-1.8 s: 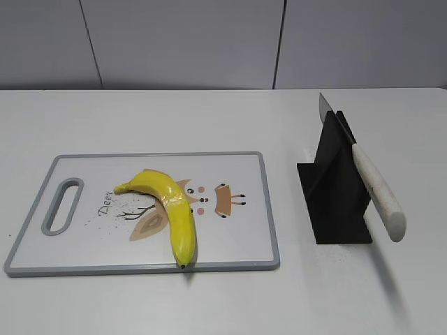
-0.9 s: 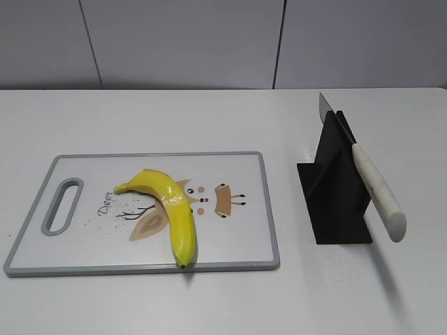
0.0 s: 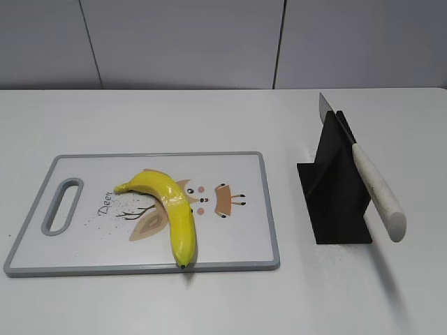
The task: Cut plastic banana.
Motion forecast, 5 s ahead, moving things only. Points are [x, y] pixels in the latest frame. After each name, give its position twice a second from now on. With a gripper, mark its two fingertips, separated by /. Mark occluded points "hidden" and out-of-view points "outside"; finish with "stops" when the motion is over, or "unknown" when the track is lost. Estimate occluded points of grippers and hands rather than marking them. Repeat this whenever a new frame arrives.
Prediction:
knife with white handle: [360, 161] [360, 161] [360, 161] [360, 161] [360, 161] [358, 161] [361, 157] [369, 132] [371, 106] [347, 69] [287, 63]
robot's right gripper: outside outside [419, 188]/outside [366, 198]/[410, 192] [360, 226]/[403, 219] [357, 227]/[377, 225] [361, 225]/[379, 224] [374, 196]/[393, 195] [381, 150]/[399, 150] [370, 97]/[387, 95] [325, 101]/[336, 96]

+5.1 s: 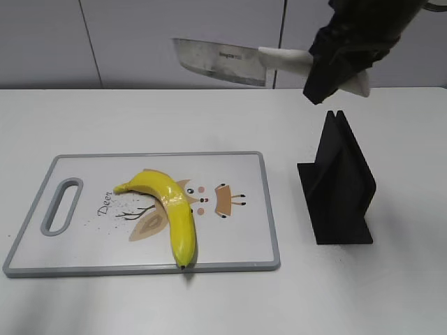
knife with white handle: [268, 66] [209, 94] [179, 107] [176, 111] [191, 125] [194, 178] [192, 181] [189, 112] [190, 96] [199, 105] [214, 82]
robot's left gripper: outside outside/[8, 30] [90, 83]/[88, 120] [101, 113]/[100, 118] [114, 126]/[114, 126] [136, 185]/[136, 185] [142, 194]/[142, 194] [119, 112]/[119, 112] [119, 96]/[119, 99] [114, 60]/[120, 101] outside
robot's right gripper: [313, 101]/[323, 96] [278, 113]/[280, 104] [255, 126]/[253, 117] [253, 126]/[251, 116] [267, 129]/[265, 120] [266, 184]/[264, 176] [266, 200]/[264, 191] [264, 130]/[263, 120] [265, 116]/[265, 106] [266, 116]/[266, 107] [261, 107]/[265, 100]

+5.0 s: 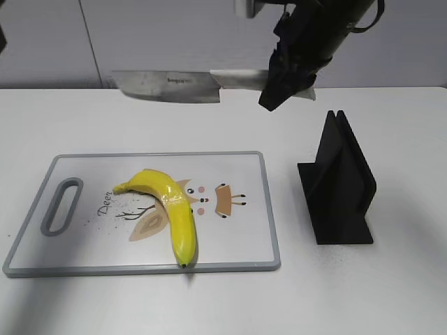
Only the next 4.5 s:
knife with white handle: [209, 84] [270, 56] [342, 61] [370, 98] [369, 132] [363, 152] [359, 158] stops
robot's left gripper: outside/[8, 51] outside outside outside stops
robot's right gripper: [262, 109]/[265, 102] [286, 81]/[297, 79] [341, 91]/[357, 92] [369, 134]/[386, 136] [372, 172]/[389, 174] [362, 197]/[378, 199] [366, 226]/[420, 223] outside outside outside

